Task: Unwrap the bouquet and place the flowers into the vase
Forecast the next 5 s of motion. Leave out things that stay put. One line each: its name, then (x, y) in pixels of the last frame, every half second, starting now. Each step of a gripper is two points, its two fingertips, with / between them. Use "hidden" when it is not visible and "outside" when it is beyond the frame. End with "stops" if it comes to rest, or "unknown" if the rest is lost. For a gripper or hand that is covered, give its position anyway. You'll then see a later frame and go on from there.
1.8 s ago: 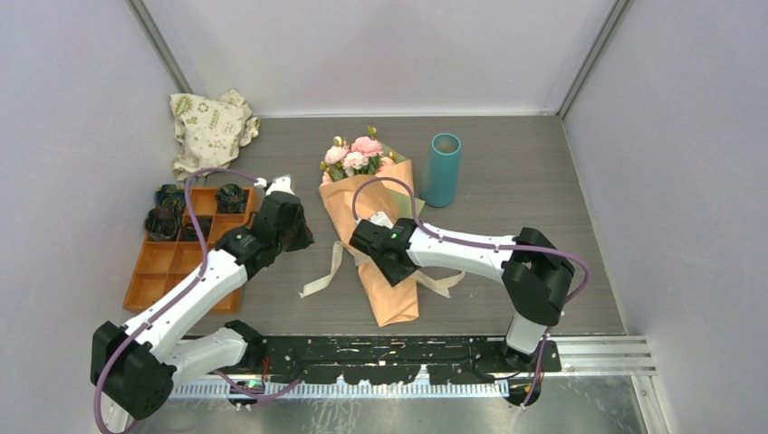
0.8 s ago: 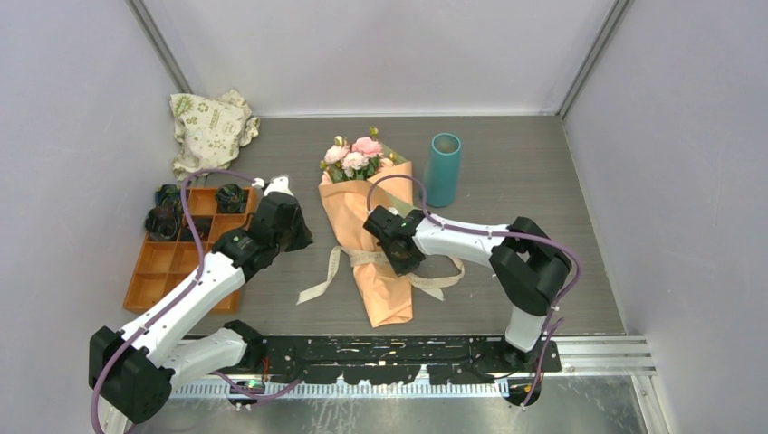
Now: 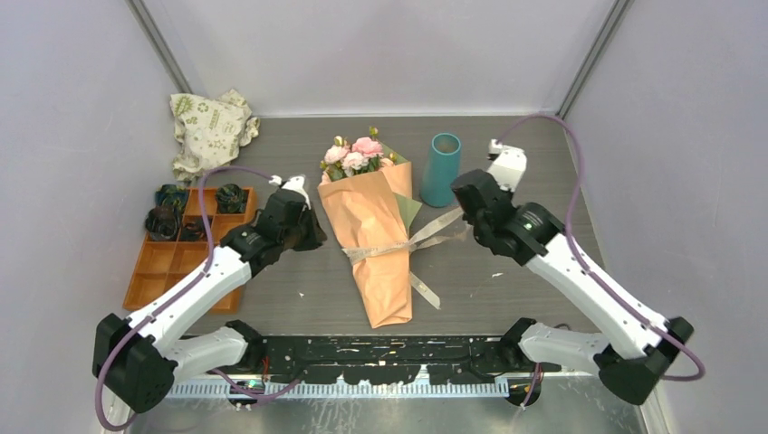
beige ribbon: (406, 248) (427, 252) (458, 251) (458, 258) (457, 266) (456, 274) stops
orange and green wrapping paper: (374, 235) (374, 235) (374, 235) (375, 236) (376, 237) (377, 239) (362, 247) (360, 248) (360, 248) (359, 248) (366, 250)
robot's left gripper: (324, 236)/(325, 236) (359, 232)/(361, 232) (384, 232)/(387, 233) (402, 204)/(407, 206) (393, 217)/(397, 219) (332, 237)/(337, 238) (319, 260)/(322, 260) (289, 246)/(291, 246) (271, 239)/(273, 239) (275, 238)/(277, 238) (309, 231)/(311, 231)
robot's right gripper: (480, 203)/(480, 203) (560, 202)/(560, 202) (608, 208)/(608, 208) (648, 200)/(650, 202) (540, 160)/(568, 177) (491, 164)/(526, 182) (404, 208)/(438, 208) (361, 258)/(391, 246) (344, 264)/(369, 249) (377, 248)/(377, 248) (432, 229)/(434, 229)

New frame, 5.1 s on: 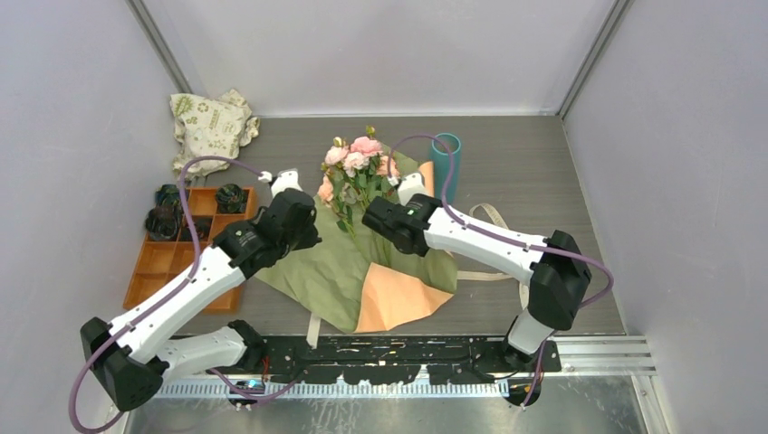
orange and green wrapping paper: (367, 251) (374, 249) (379, 248) (380, 250) (381, 255) (382, 262) stops
robot's left gripper: (315, 231)/(316, 230) (340, 235)/(342, 235) (363, 256)/(364, 256) (383, 289)/(384, 289) (390, 347)/(391, 349) (392, 375)/(393, 376) (407, 388)/(409, 389) (399, 303)/(402, 305) (242, 217)/(250, 216) (264, 192)/(279, 190) (294, 216)/(298, 214)
robot's right gripper: (440, 232)/(442, 231) (469, 246)/(494, 244) (468, 248)/(494, 247) (456, 213)/(487, 214) (428, 186)/(460, 186) (414, 180)/(445, 180) (419, 186)/(450, 188) (422, 171)/(456, 173) (353, 174)/(381, 169) (362, 195)/(379, 190) (364, 200)/(377, 196)

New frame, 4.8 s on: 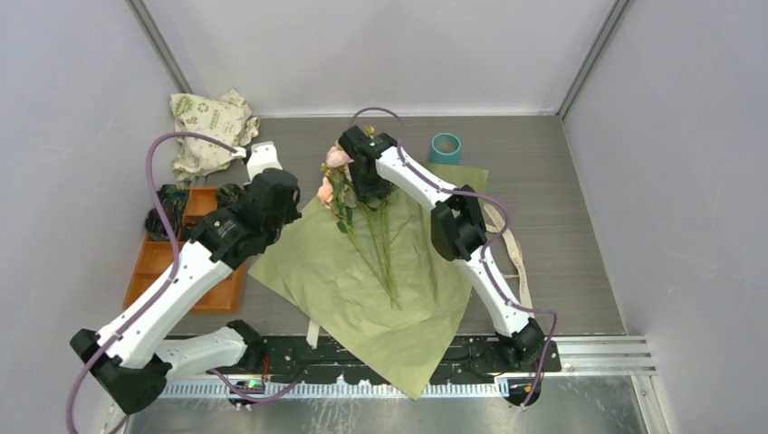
pale pink flower stem with white bud: (366, 201) (366, 201) (366, 201) (370, 188) (383, 196) (401, 230) (407, 236) (409, 235) (410, 234) (404, 159) (425, 80)
robot's left gripper: (282, 200)/(290, 199) (306, 217)/(309, 215) (305, 223)/(308, 221) (305, 222)/(308, 221) (311, 192)/(313, 191) (318, 141)/(319, 139) (317, 143)/(318, 140) (322, 180)/(323, 178) (321, 218)/(322, 217) (320, 213)/(321, 213) (322, 209)/(323, 209)
robot's right gripper: (365, 202)/(379, 198) (359, 202)/(370, 198) (363, 203)/(363, 203) (362, 172)/(362, 172) (383, 204)/(394, 201) (389, 225)/(403, 220) (399, 248)/(412, 243) (402, 245)/(422, 236) (415, 237)/(415, 237) (405, 169)/(407, 169) (430, 71)/(432, 71)

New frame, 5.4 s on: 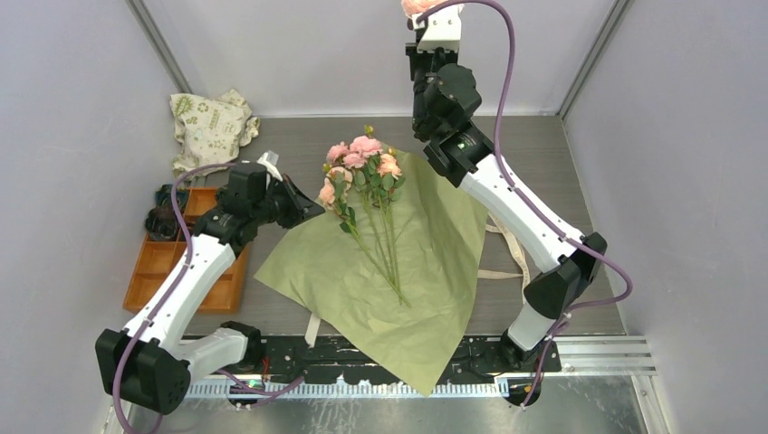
pale pink flower stem with white bud: (427, 58) (436, 46) (447, 70) (453, 93) (431, 86) stops
peach flower stem with several blooms: (352, 222) (352, 222) (352, 222) (352, 222) (352, 222) (352, 222) (352, 222) (352, 222) (344, 195) (338, 121) (406, 54)
robot's left gripper: (322, 210)/(323, 209) (322, 215)/(322, 215) (322, 216)/(322, 216) (325, 227)/(326, 227) (333, 234)/(333, 234) (337, 228)/(343, 223) (343, 233)/(357, 224) (347, 232)/(355, 226) (349, 229)/(350, 229) (341, 141)/(343, 140) (402, 51)/(404, 51)
robot's right gripper: (433, 32)/(435, 32) (446, 15)/(449, 15) (455, 56)/(457, 56) (451, 103)/(465, 104) (452, 104)/(493, 112) (463, 128)/(501, 137) (453, 153)/(489, 159) (453, 160)/(488, 165) (460, 162)/(496, 167) (467, 163)/(502, 169) (474, 165)/(510, 172)

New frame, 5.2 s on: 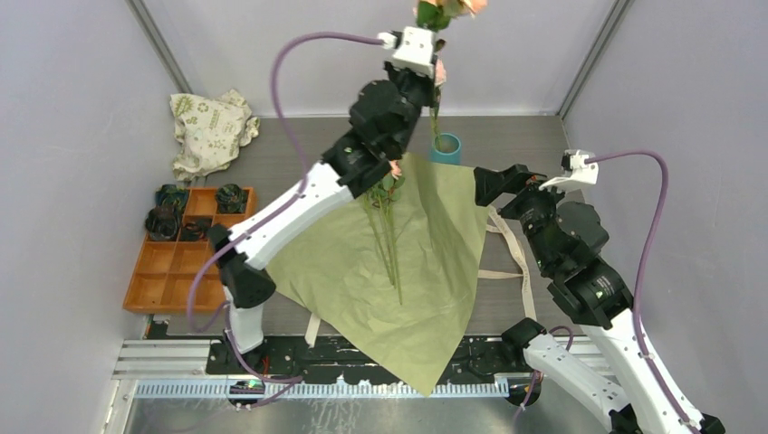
peach flower stem with several blooms: (440, 48) (452, 50) (454, 62) (456, 74) (458, 103) (465, 138) (467, 146) stops
robot's left gripper: (429, 53)/(431, 53) (439, 47)/(441, 47) (441, 68)/(443, 69) (439, 88)/(446, 89) (434, 116)/(444, 117) (420, 134)/(433, 134) (372, 125)/(386, 122) (324, 148)/(337, 145) (228, 176)/(238, 170) (207, 185)/(216, 178) (221, 186)/(231, 180)
robot's right gripper: (477, 167)/(513, 175) (480, 168)/(516, 176) (479, 170)/(516, 177) (479, 170)/(515, 177) (476, 170)/(513, 177) (471, 170)/(507, 177) (478, 155)/(515, 162) (458, 94)/(491, 95) (298, 158)/(336, 143) (330, 228)/(356, 218) (351, 216)/(370, 211)

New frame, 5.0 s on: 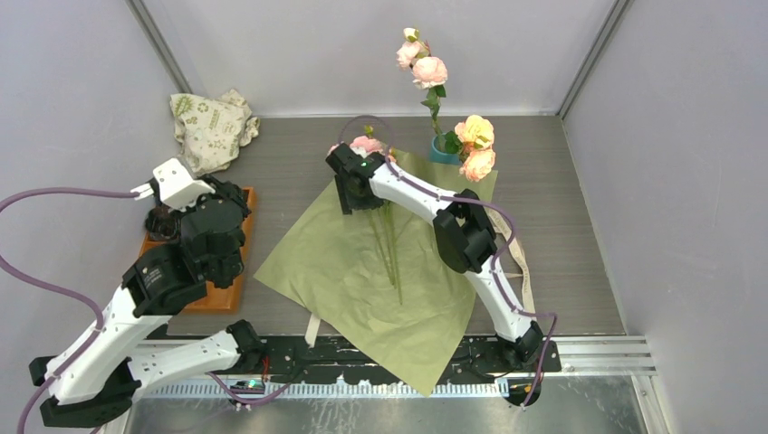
pink flower stem with several blooms: (366, 192) (366, 192) (366, 192) (364, 192) (358, 194) (333, 175) (331, 143) (349, 202) (358, 237) (359, 250) (360, 259)
robot's left gripper: (220, 186)/(230, 180) (219, 187)/(229, 181) (226, 184)/(236, 178) (217, 188)/(227, 182) (211, 192)/(222, 186) (208, 196)/(218, 190) (211, 196)/(221, 190) (243, 199)/(253, 194) (270, 198)/(282, 194) (280, 197)/(292, 194) (281, 198)/(293, 194)
robot's right gripper: (351, 213)/(371, 208) (353, 202)/(372, 198) (360, 197)/(369, 195) (360, 198)/(363, 198) (354, 202)/(356, 201) (332, 182)/(335, 182) (328, 154)/(331, 154) (367, 230)/(370, 229) (376, 251)/(383, 249) (379, 282)/(390, 277) (381, 293)/(390, 288)

